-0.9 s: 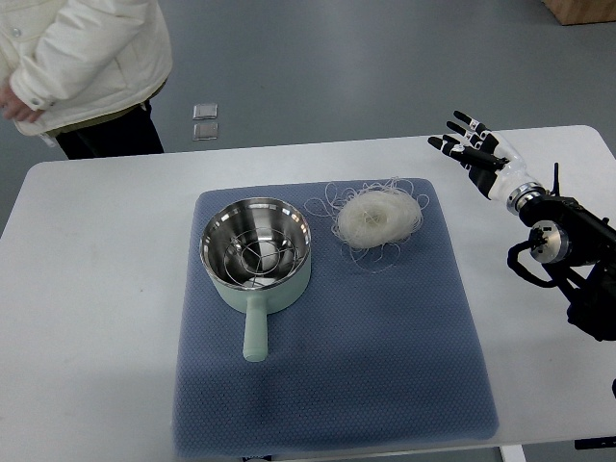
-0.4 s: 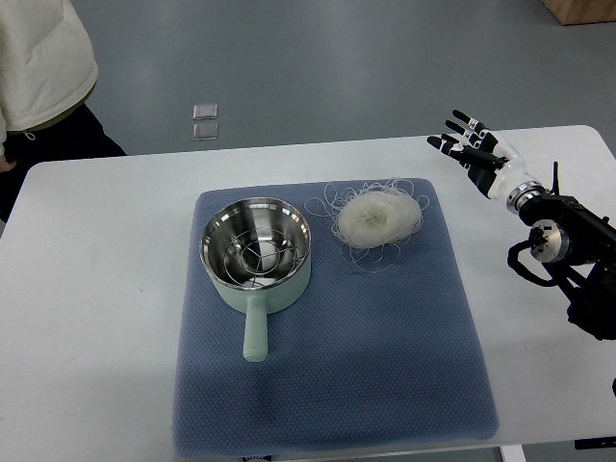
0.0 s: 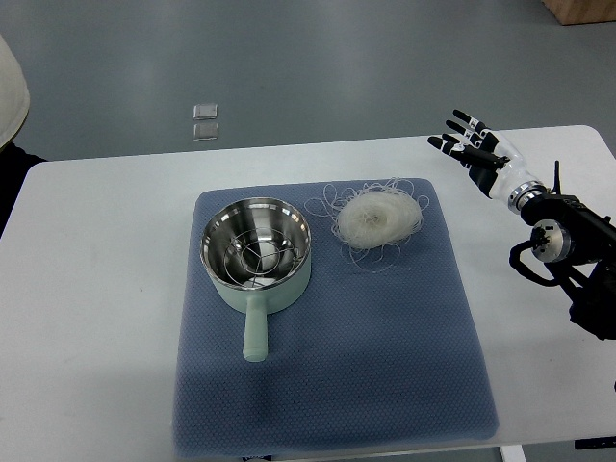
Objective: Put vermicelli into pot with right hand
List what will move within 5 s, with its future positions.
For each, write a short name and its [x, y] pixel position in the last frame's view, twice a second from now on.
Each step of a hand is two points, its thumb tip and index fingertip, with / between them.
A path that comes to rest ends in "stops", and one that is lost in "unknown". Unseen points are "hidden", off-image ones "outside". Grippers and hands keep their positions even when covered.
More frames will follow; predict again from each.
white vermicelli bundle: [377, 218] [377, 218] [377, 218] [377, 218] [377, 218] [349, 184] [321, 149] [293, 114] [231, 213] [242, 240] [243, 240]
right robot hand: [449, 152]/[428, 140] [446, 151]/[425, 140] [427, 131]/[406, 123] [361, 172]/[338, 104] [390, 233]/[342, 182] [360, 202]/[322, 150] [331, 170]/[302, 116] [301, 139]/[282, 83] [246, 232]/[213, 177] [280, 156]/[257, 73] [395, 126]/[378, 119]

